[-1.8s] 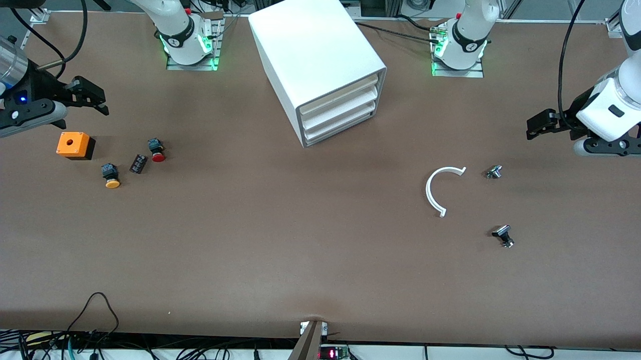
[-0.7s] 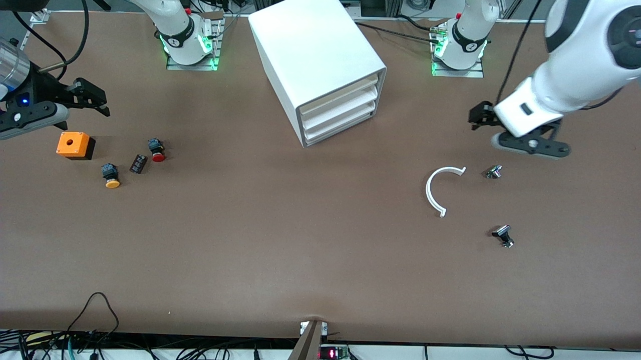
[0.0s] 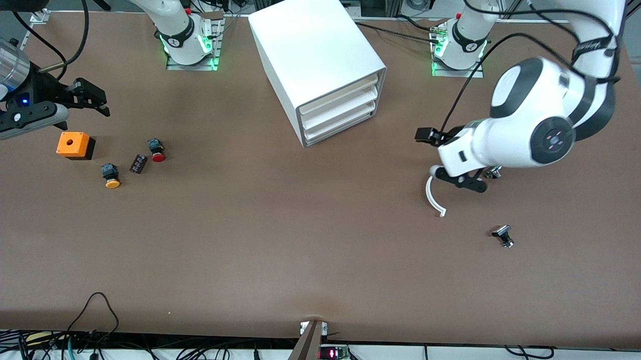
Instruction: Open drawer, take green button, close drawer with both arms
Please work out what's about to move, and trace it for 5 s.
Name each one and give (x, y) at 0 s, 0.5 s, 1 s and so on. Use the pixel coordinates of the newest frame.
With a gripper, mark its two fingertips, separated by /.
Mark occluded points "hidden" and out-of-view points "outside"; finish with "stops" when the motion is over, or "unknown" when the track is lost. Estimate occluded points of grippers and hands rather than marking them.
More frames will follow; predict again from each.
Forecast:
robot's left gripper: (417, 138)/(447, 149) (384, 135)/(405, 152) (365, 127)/(378, 148) (358, 127)/(365, 147) (350, 127)/(355, 145) (341, 123)/(345, 141) (335, 117)/(339, 135) (332, 112)/(335, 127) (331, 114)/(332, 117) (332, 115)/(332, 117) (337, 126)/(338, 127)

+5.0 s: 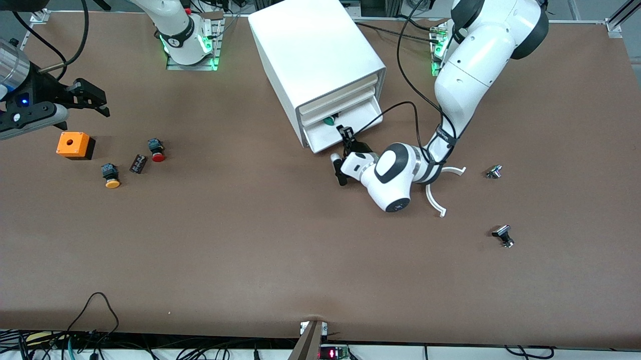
white bottom drawer: (333, 104) (339, 115) (347, 128) (350, 136) (352, 143) stops
green push button: (332, 117) (339, 125) (348, 138) (352, 147) (353, 154) stops
robot's left gripper: (338, 127)/(338, 129) (345, 139)/(345, 140) (354, 153)/(355, 155) (359, 163)/(359, 165) (359, 167)/(359, 170) (353, 176)/(363, 192) (372, 173)/(385, 192) (421, 165)/(442, 187) (483, 169)/(513, 186) (500, 174)/(535, 182) (508, 175)/(544, 180)
robot's right gripper: (67, 126)/(106, 114) (67, 126)/(106, 114) (67, 126)/(106, 114) (67, 126)/(106, 114) (66, 127)/(105, 115) (65, 140)/(104, 128) (78, 146)/(116, 134) (117, 139)/(152, 124) (201, 145)/(234, 137) (289, 149)/(320, 151) (334, 145)/(360, 154)

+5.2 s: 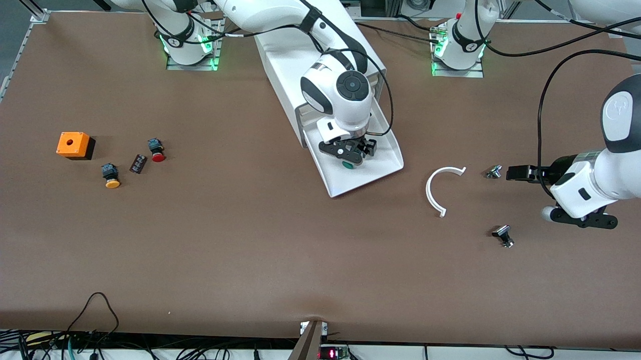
white bottom drawer: (352, 145) (352, 145) (352, 145) (352, 145) (352, 145) (352, 145) (352, 145) (351, 144) (348, 138) (341, 122) (333, 107)
green push button: (353, 156) (353, 156) (352, 156) (341, 158) (295, 166) (222, 192) (179, 203) (175, 203) (177, 200) stops
robot's left gripper: (508, 176)/(544, 181) (478, 194)/(512, 191) (427, 207)/(457, 198) (408, 206)/(436, 197) (390, 203)/(416, 194) (375, 202)/(400, 191) (365, 197)/(389, 187) (359, 190)/(382, 180) (354, 183)/(378, 173) (346, 164)/(371, 156) (340, 151)/(364, 143)
robot's right gripper: (338, 146)/(363, 155) (341, 150)/(360, 157) (344, 153)/(356, 158) (336, 157)/(347, 160) (289, 159)/(303, 161) (214, 183)/(228, 181) (175, 196)/(187, 194) (171, 199)/(182, 196) (167, 199)/(186, 195) (154, 198)/(181, 190) (122, 175)/(153, 162)

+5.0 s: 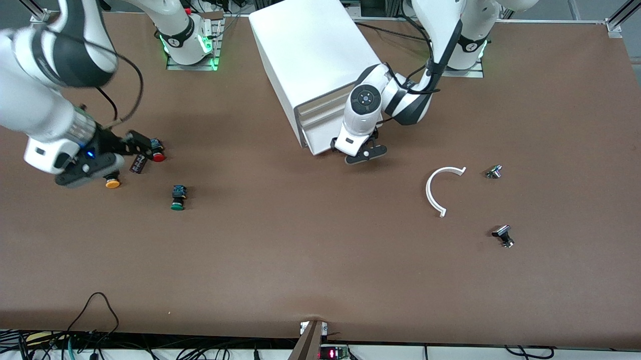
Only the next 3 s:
robot's left gripper: (340, 150)/(364, 143) (334, 139)/(358, 133) (333, 130)/(357, 124) (343, 149)/(367, 141) (392, 180)/(417, 165) (477, 174)/(508, 164) (509, 157)/(544, 155)
robot's right gripper: (119, 172)/(151, 159) (90, 144)/(125, 128) (65, 138)/(101, 122) (56, 135)/(95, 119) (56, 137)/(95, 122) stops

